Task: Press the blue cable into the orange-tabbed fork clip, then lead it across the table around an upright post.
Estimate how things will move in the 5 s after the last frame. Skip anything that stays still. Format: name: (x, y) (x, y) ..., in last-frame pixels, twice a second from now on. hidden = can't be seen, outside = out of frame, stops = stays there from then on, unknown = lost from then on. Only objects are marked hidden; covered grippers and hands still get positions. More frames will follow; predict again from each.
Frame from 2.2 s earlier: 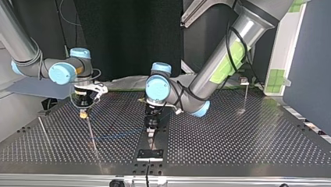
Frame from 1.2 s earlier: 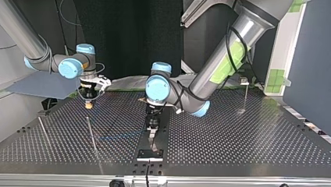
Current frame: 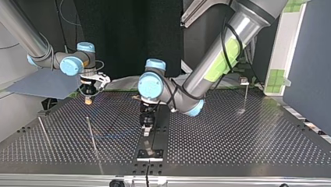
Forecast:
thin blue cable: (119, 131) (116, 130) (114, 131) (113, 131) (111, 128) (110, 125) (108, 122) (107, 121) (107, 118) (108, 116) (109, 112)
robot's left gripper: (146, 132) (138, 136) (129, 145) (132, 145) (132, 145) (125, 138) (113, 137) (103, 136) (100, 125) (103, 123) (98, 114)
robot's right gripper: (90, 99) (92, 94) (96, 89) (95, 85) (98, 77) (103, 68) stops

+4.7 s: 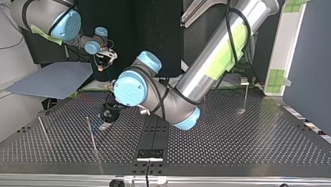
thin blue cable: (108, 116) (110, 109) (111, 105) (112, 105) (113, 106) (114, 106) (112, 105) (112, 103) (113, 102) (114, 102) (115, 104)
robot's left gripper: (102, 124) (98, 108) (106, 106) (105, 113) (110, 115) (113, 116) (97, 115) (89, 115) (95, 105) (98, 102) (104, 109)

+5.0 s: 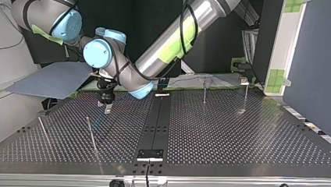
thin blue cable: (115, 104) (117, 113) (115, 114) (117, 116) (119, 112) (121, 110) (122, 107) (123, 105) (123, 103) (124, 98) (124, 97)
robot's left gripper: (104, 109) (117, 124) (109, 129) (115, 134) (125, 121) (137, 111) (145, 108) (152, 105) (161, 102) (168, 96) (175, 88)

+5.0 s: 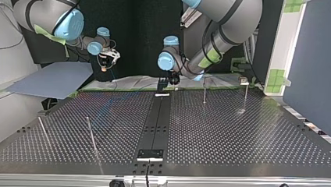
robot's left gripper: (175, 88) (177, 86) (180, 84) (183, 83) (185, 85) (191, 85) (193, 83) (194, 77) (196, 76) (202, 77) (208, 77)

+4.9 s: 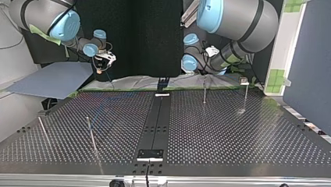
robot's left gripper: (207, 76) (211, 77) (212, 78) (215, 77) (213, 81) (217, 83) (217, 81) (213, 78) (213, 75) (213, 78) (215, 77)

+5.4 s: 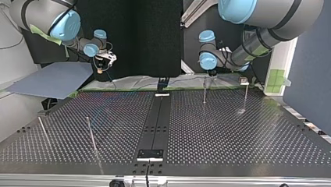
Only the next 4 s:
robot's left gripper: (214, 77) (217, 68) (218, 74) (215, 80) (215, 83) (216, 83) (217, 86) (215, 84) (217, 79)

